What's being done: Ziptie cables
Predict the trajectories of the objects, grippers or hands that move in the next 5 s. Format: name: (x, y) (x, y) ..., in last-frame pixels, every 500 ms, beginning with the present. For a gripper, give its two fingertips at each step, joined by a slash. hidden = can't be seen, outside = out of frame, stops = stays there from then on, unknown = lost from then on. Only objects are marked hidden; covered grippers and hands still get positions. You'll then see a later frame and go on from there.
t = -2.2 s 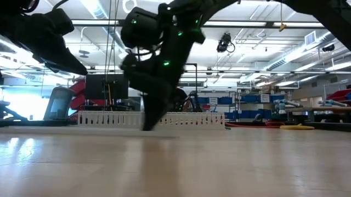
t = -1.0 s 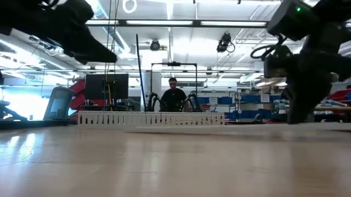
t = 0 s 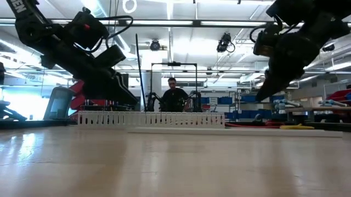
long white duct cover: (235, 132) (237, 132) (240, 132) (244, 132) (234, 131) (223, 130) (219, 130) (219, 130) (220, 129) (226, 124) (223, 117)
black zip tie: (141, 75) (141, 75) (141, 75) (141, 75) (141, 75) (141, 75) (143, 75) (148, 78) (160, 85) (154, 78) (155, 76)
robot's left gripper: (138, 102)/(136, 103) (135, 110)/(131, 111) (143, 119)/(140, 123) (146, 116)/(143, 120) (146, 115)/(143, 120) (144, 117)/(141, 122) (142, 118)/(139, 123) (152, 115)/(148, 117) (154, 133)/(153, 135) (148, 117)/(148, 117) (152, 103)/(152, 103)
robot's right gripper: (258, 96)/(257, 99) (257, 123)/(255, 124) (267, 134)/(264, 134) (265, 129)/(265, 129) (257, 99)/(257, 99) (243, 95)/(243, 95) (252, 102)/(252, 102) (282, 119)/(282, 119) (300, 122)/(300, 122) (285, 110)/(285, 110) (283, 117)/(283, 117)

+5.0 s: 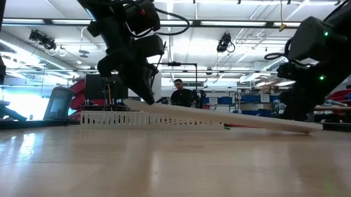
long white duct cover: (223, 117) (226, 109) (224, 119) (223, 129) (223, 131) (223, 131) (223, 131) (222, 131) (221, 131) (219, 128) (215, 119)
black zip tie: (155, 76) (155, 76) (153, 76) (151, 76) (149, 75) (147, 75) stops
robot's left gripper: (152, 103)/(152, 103) (160, 87)/(160, 87) (161, 86)/(161, 86) (161, 94)/(161, 94) (144, 115)/(144, 115) (154, 105)/(153, 105) (151, 107)/(149, 110) (151, 107)/(149, 110) (151, 107)/(149, 110) (151, 107)/(149, 110) (143, 110)/(141, 115)
robot's right gripper: (283, 117)/(283, 117) (284, 124)/(284, 124) (281, 132)/(281, 132) (282, 110)/(282, 110) (326, 99)/(326, 99) (329, 120)/(329, 120) (319, 129)/(317, 129) (309, 128)/(307, 127) (306, 131)/(303, 129) (302, 135)/(302, 135) (294, 110)/(294, 110)

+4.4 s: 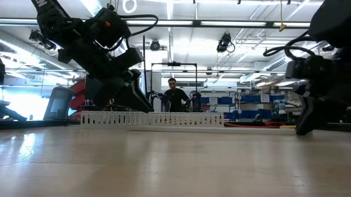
long white duct cover: (220, 130) (216, 121) (213, 111) (196, 130) (190, 129) (190, 129) (190, 129) (190, 129) (190, 129) (194, 118) (199, 102)
robot's left gripper: (151, 107)/(149, 110) (147, 106)/(146, 110) (128, 121)/(124, 126) (122, 121)/(118, 127) (134, 88)/(133, 91) (110, 82)/(109, 81) (106, 90)/(106, 89) (106, 91)/(105, 90) (105, 93)/(105, 91) stops
robot's right gripper: (303, 138)/(303, 138) (295, 115)/(295, 115) (285, 90)/(285, 90) (268, 85)/(268, 85) (261, 85)/(261, 85) (216, 90)/(216, 90) (143, 100)/(144, 100) (139, 119)/(142, 118) (148, 133)/(150, 132) (147, 133)/(147, 133) (161, 84)/(161, 84)

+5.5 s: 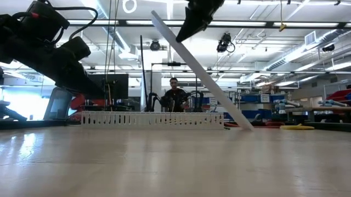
long white duct cover: (202, 74) (205, 87) (207, 100) (209, 107) (210, 111) (211, 115) stops
robot's left gripper: (104, 94)/(103, 93) (105, 93)/(104, 92) (105, 93)/(105, 92) (105, 93)/(105, 91) (106, 93)/(105, 91) (105, 93)/(105, 92) (106, 92)/(105, 91) (111, 84)/(111, 82) stops
robot's right gripper: (176, 41)/(176, 41) (180, 63)/(180, 63) (178, 91)/(178, 91) (177, 89)/(177, 89) (178, 88)/(177, 90) (211, 86)/(211, 88) (277, 79)/(277, 80) (275, 100)/(276, 101) (282, 105)/(282, 105) (281, 118)/(282, 116) (272, 120)/(272, 115)

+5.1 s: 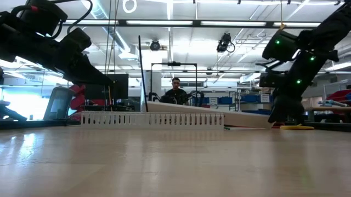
long white duct cover: (211, 116) (217, 102) (234, 95) (272, 102) (280, 120) (278, 123) (278, 125) (278, 126) (278, 124) (276, 127) (274, 134)
robot's right gripper: (269, 121)/(269, 117) (255, 111)/(255, 111) (274, 94)/(274, 94) outside outside outside outside outside outside (332, 117)/(336, 129) (287, 62)/(291, 68)

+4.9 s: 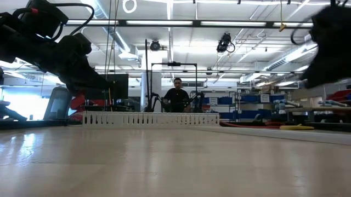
robot's left gripper: (109, 87)/(109, 85) (112, 86)/(112, 83) (125, 77)/(126, 75) (142, 72)/(145, 73) (140, 87)/(142, 90) (138, 92)/(139, 94) (135, 96)/(135, 98) (135, 96)/(136, 98) (137, 96)/(137, 97) stops
robot's right gripper: (302, 80)/(306, 86) (244, 69)/(248, 71) (213, 84)/(219, 84) (213, 88)/(218, 87) (210, 91)/(216, 90) (203, 99)/(213, 101) (196, 133)/(206, 129) (199, 134)/(211, 132) (193, 127)/(204, 127) (189, 121)/(201, 123) (189, 116)/(204, 119)

